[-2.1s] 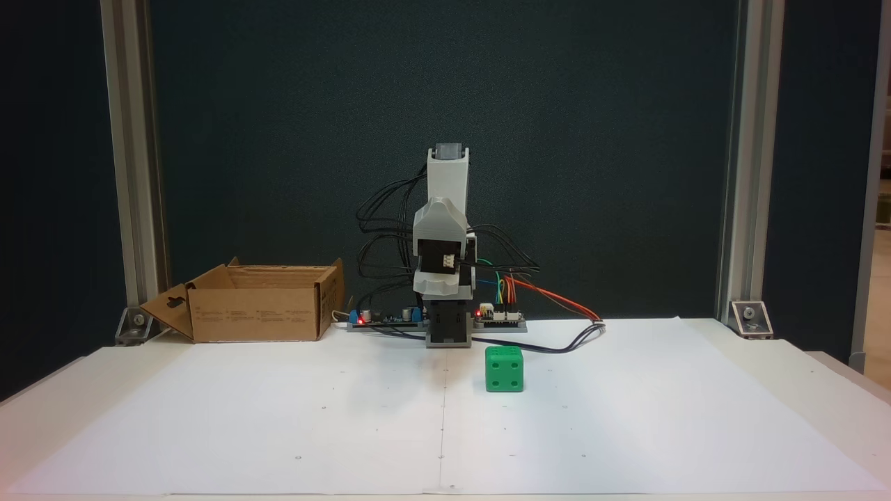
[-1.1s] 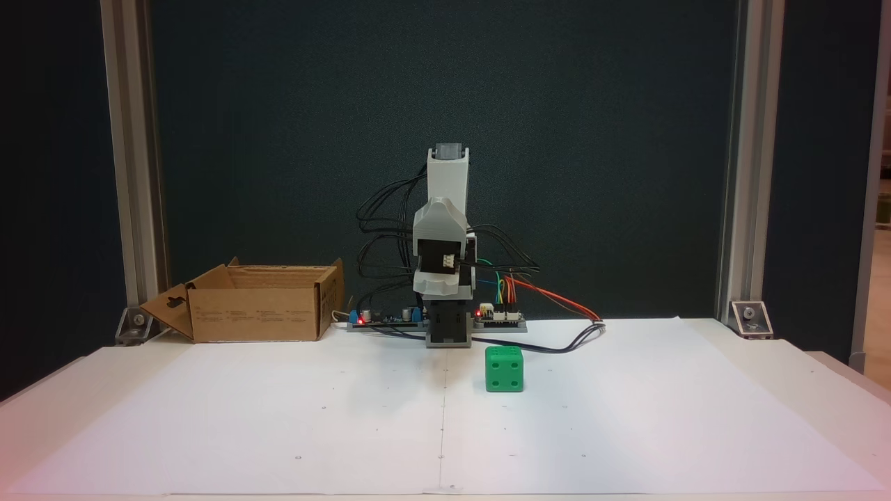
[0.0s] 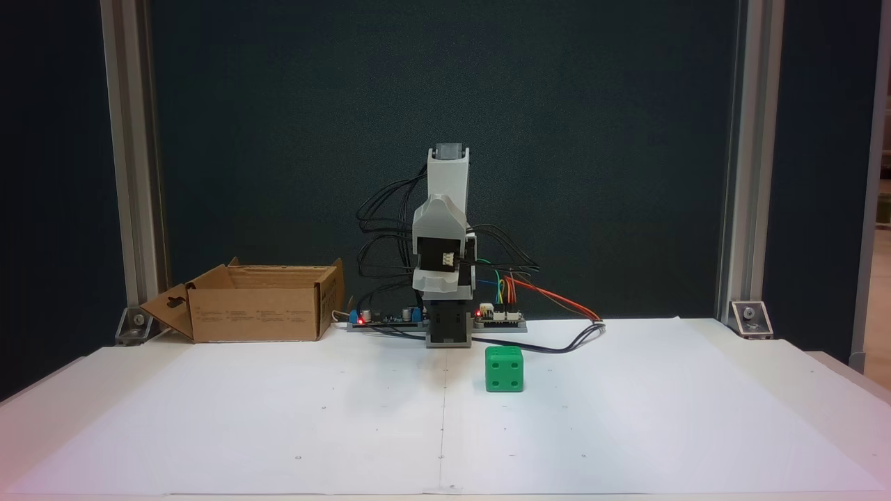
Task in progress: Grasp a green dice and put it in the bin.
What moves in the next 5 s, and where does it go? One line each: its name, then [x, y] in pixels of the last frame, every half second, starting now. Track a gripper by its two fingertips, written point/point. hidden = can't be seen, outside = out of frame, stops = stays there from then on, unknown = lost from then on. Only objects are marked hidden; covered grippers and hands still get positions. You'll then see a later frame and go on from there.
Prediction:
gripper: [444, 218]/[441, 278] [443, 218]/[441, 278] [440, 214]/[438, 274] [428, 194]/[435, 252] [488, 279]/[491, 290] [482, 297]/[487, 284] [494, 303]/[499, 294] [497, 339]/[499, 327] [506, 348]/[506, 336] [507, 356]/[508, 344] [511, 374]/[511, 358]

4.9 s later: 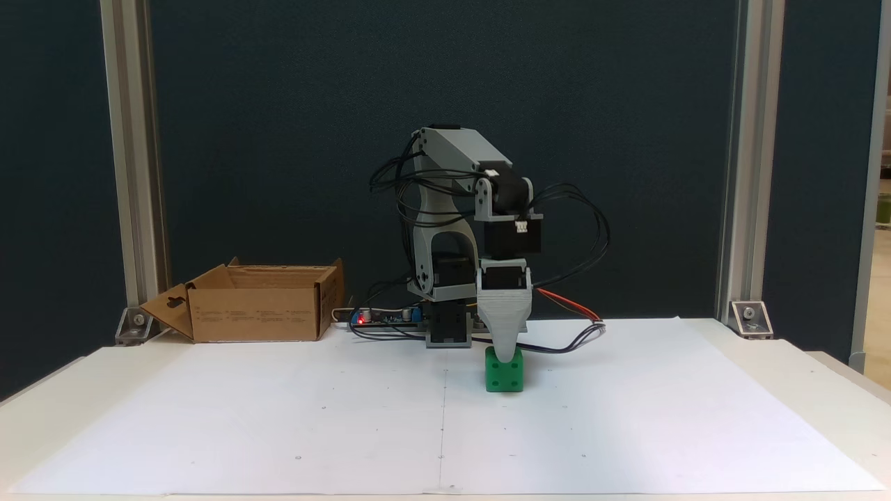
green dice: [504, 369] [504, 369] [504, 369] [504, 369] [503, 367] [439, 264] [318, 203] [276, 254] hidden hidden hidden
gripper: [511, 370]/[510, 355] [509, 382]/[508, 363] [507, 395]/[507, 374] [505, 401]/[506, 380] [504, 396]/[505, 385] [462, 279]/[474, 278] [279, 213]/[304, 225] [253, 248]/[275, 252] [221, 270]/[266, 277] [226, 198]/[276, 227] [430, 182]/[433, 233]

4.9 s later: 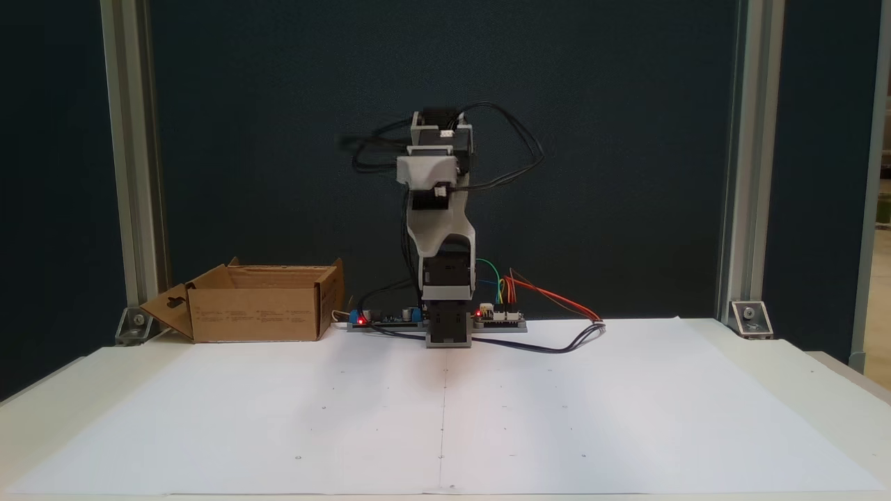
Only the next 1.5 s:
gripper: [422, 195]/[428, 241] [429, 248]/[433, 298] [435, 271]/[437, 324] [438, 209]/[437, 268]

